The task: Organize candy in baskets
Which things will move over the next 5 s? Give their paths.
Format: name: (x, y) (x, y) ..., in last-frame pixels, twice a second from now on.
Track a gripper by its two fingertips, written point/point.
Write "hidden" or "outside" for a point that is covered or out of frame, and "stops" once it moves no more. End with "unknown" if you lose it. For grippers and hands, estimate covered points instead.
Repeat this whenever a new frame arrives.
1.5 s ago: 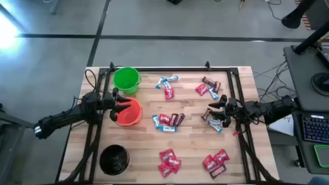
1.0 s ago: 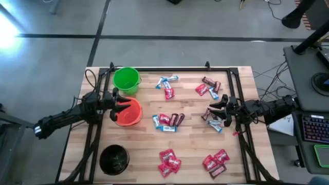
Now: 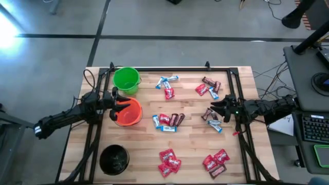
robot's left gripper: (131, 100)/(131, 104) (131, 100)/(131, 104) (130, 97)/(130, 101) (130, 94)/(130, 97) (130, 92)/(130, 96) (129, 89)/(130, 93) (127, 78)/(127, 81) (136, 72)/(138, 74) (142, 69)/(145, 71) (140, 69)/(143, 72) (143, 67)/(146, 70)
robot's right gripper: (208, 108)/(209, 105) (209, 107)/(209, 104) (209, 107)/(209, 104) (209, 107)/(209, 104) (209, 107)/(209, 104) (209, 106)/(210, 103) (209, 102)/(210, 100) (220, 96)/(221, 92) (223, 100)/(225, 95) (225, 98)/(227, 92) (225, 91)/(228, 87)

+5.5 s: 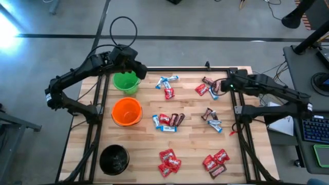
brown wrapped candy bar: (217, 87) hidden (217, 87) (217, 87) (217, 87) (217, 87) (216, 88) (216, 88) (216, 86) (215, 82) (208, 71)
robot's left gripper: (141, 63)/(144, 65) (137, 61)/(140, 64) (133, 59)/(137, 62) (131, 58)/(135, 60) (131, 58)/(134, 60) (130, 57)/(133, 60) (130, 57)/(133, 60) (130, 58)/(133, 60) (129, 58)/(133, 61) (131, 57)/(134, 59) (151, 59)/(153, 61)
robot's right gripper: (229, 83)/(234, 83) (221, 86)/(227, 86) (220, 82)/(225, 81) (217, 82)/(222, 81) (215, 86)/(220, 86) (215, 86)/(220, 86) (213, 87)/(218, 86) (214, 86)/(218, 86) (216, 87)/(216, 87) (215, 81)/(215, 81) (207, 70)/(207, 70)

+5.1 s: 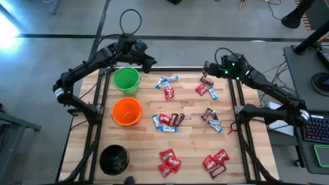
brown wrapped candy bar: (206, 69) (197, 68) (194, 65) (191, 63) (189, 63) (187, 63) (186, 63) (186, 63) (179, 63) (160, 59) (127, 68)
robot's left gripper: (155, 60)/(157, 62) (170, 55)/(171, 56) (183, 58)/(184, 59) (187, 58)/(187, 59) (186, 56)/(187, 58) (187, 58)/(189, 59) (188, 59)/(188, 60) (188, 60)/(188, 60) (185, 55)/(185, 55) (160, 56)/(161, 56) (131, 62)/(131, 63)
robot's right gripper: (204, 69)/(204, 69) (196, 68)/(196, 68) (193, 66)/(193, 66) (190, 63)/(191, 62) (188, 64)/(188, 63) (185, 64)/(185, 63) (184, 64)/(184, 64) (184, 65)/(185, 64) (187, 67)/(190, 65) (194, 72)/(197, 70) (195, 72)/(199, 71)

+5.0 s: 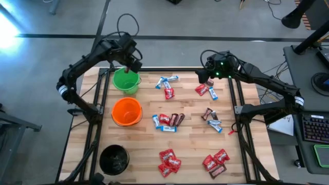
brown wrapped candy bar: (127, 68) (125, 76) (130, 83) stops
robot's left gripper: (131, 62)/(131, 63) (127, 71)/(129, 72) (133, 68)/(137, 70) (156, 60)/(158, 62) (158, 58)/(159, 60) (155, 55)/(157, 57) (153, 52)/(154, 54) stops
robot's right gripper: (195, 72)/(199, 71) (195, 74)/(199, 72) (201, 80)/(205, 78) (205, 83)/(209, 81) (208, 85)/(211, 82) (207, 84)/(210, 81) (209, 82)/(213, 80) (208, 84)/(211, 82) (208, 85)/(210, 83) (209, 84)/(209, 84) (208, 81)/(208, 81)

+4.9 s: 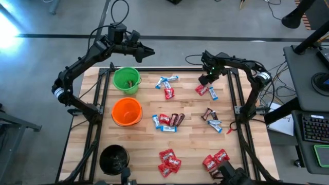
brown wrapped candy bar: (207, 81) (203, 69) (192, 64) (184, 63) (186, 62) (188, 60) (188, 58) (188, 57) stops
robot's left gripper: (153, 51)/(155, 53) (154, 52)/(156, 54) (162, 55)/(163, 58) (173, 58)/(174, 61) (180, 56)/(180, 58) (182, 54)/(183, 57) (182, 54)/(183, 57) (183, 53)/(184, 55) stops
robot's right gripper: (209, 82)/(209, 82) (204, 74)/(204, 74) (190, 68)/(190, 68) (185, 67)/(185, 67) (187, 65)/(187, 65) (190, 63)/(190, 63) (191, 61)/(191, 61) (190, 59)/(190, 59) stops

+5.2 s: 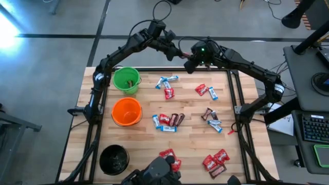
brown wrapped candy bar: (188, 55) (166, 55) hidden hidden (127, 79) (127, 81) (126, 83) (125, 86) stops
robot's left gripper: (182, 54)/(182, 54) (167, 54)/(167, 54) (139, 58)/(139, 58) (127, 71)/(127, 71) (128, 72)/(128, 73) (127, 69)/(129, 71) (134, 52)/(137, 55) (137, 54)/(140, 56) stops
robot's right gripper: (188, 59)/(191, 57) (191, 62)/(196, 57) (192, 63)/(197, 60) (195, 65)/(200, 63) (198, 67)/(203, 66) (201, 71)/(206, 68) (211, 80)/(215, 78) (214, 93)/(218, 91) (212, 96)/(216, 95) stops

